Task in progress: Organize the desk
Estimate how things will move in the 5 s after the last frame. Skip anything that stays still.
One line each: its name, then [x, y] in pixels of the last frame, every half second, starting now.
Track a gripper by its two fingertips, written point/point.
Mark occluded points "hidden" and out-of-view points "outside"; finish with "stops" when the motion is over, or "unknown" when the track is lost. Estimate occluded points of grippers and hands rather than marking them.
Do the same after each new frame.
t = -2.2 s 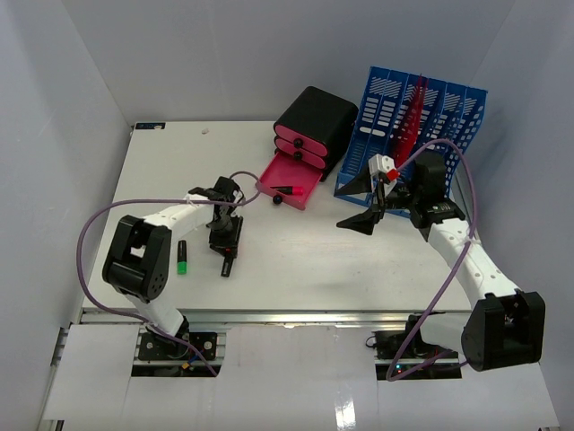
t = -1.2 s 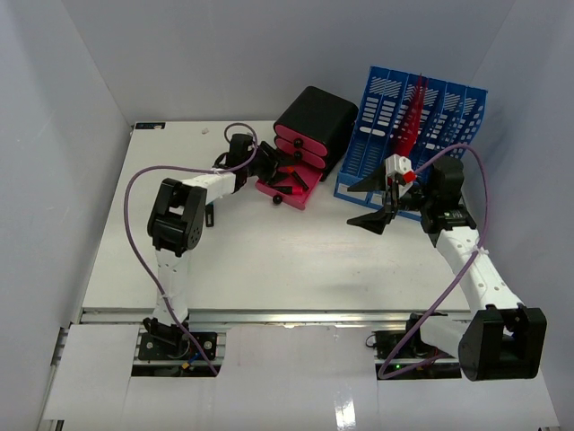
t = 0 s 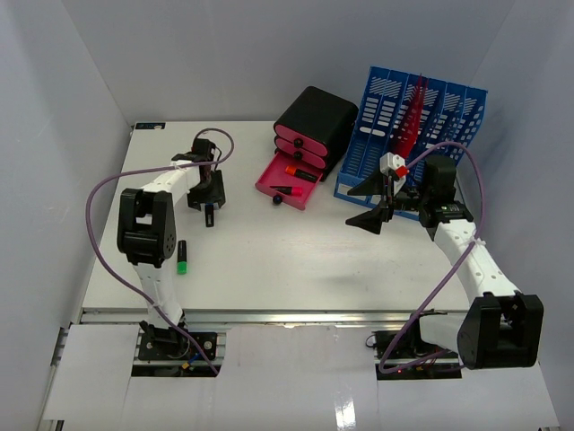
blue-capped highlighter: [209, 211] [211, 210] [245, 191] [278, 161] [284, 168] [286, 174] stops
green-capped highlighter: [182, 257] [182, 257] [182, 257] [182, 257] [182, 257] [182, 257] [182, 257] [182, 257] [183, 258] [186, 262] [193, 261]
robot's left gripper: [199, 208]/[218, 206] [206, 212]/[214, 211] [244, 192]/[249, 187] [279, 162]/[282, 155] [277, 169]/[283, 157] [230, 150]/[245, 139] [157, 164]/[185, 157] [149, 194]/[176, 185] [149, 202]/[175, 192] [149, 205]/[176, 194] [150, 213]/[176, 203]
robot's right gripper: [345, 220]/[347, 193] [345, 220]/[347, 193] [345, 220]/[347, 194] [345, 220]/[347, 194] [346, 220]/[348, 194] [291, 253]/[288, 228] [210, 260]/[217, 239] [178, 252]/[199, 237] [177, 254]/[199, 236] [189, 265]/[209, 246] [197, 264]/[202, 256]

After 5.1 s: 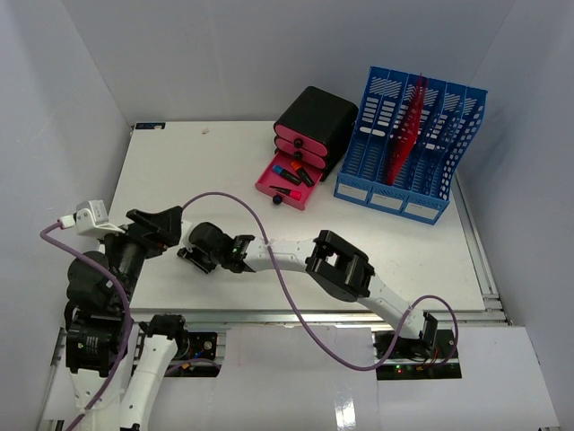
green-capped highlighter: [195, 261] [236, 224] [282, 185] [294, 182] [294, 184] hidden hidden hidden hidden hidden hidden
pink drawer with black knob: [290, 181] [290, 181] [290, 181] [290, 181] [290, 181] [292, 175] [295, 170] hidden hidden [302, 160] [302, 160]
robot's left gripper: [152, 215]/[178, 204] [167, 221]/[190, 212] [192, 228]/[212, 220] [223, 249]/[237, 239] [224, 247]/[238, 238] [220, 245]/[234, 237] [218, 247]/[234, 239] [218, 248]/[234, 240] [218, 247]/[234, 239] [218, 229]/[235, 228] [213, 215]/[232, 221]
robot's right gripper: [197, 264]/[201, 257] [241, 236]/[244, 229] [291, 177]/[296, 171] [291, 188]/[298, 178] [278, 193]/[280, 179] [270, 218]/[271, 213] [278, 203]/[282, 192] [298, 185]/[304, 172] [295, 200]/[302, 184] [330, 189]/[348, 162] [370, 213]/[397, 199]

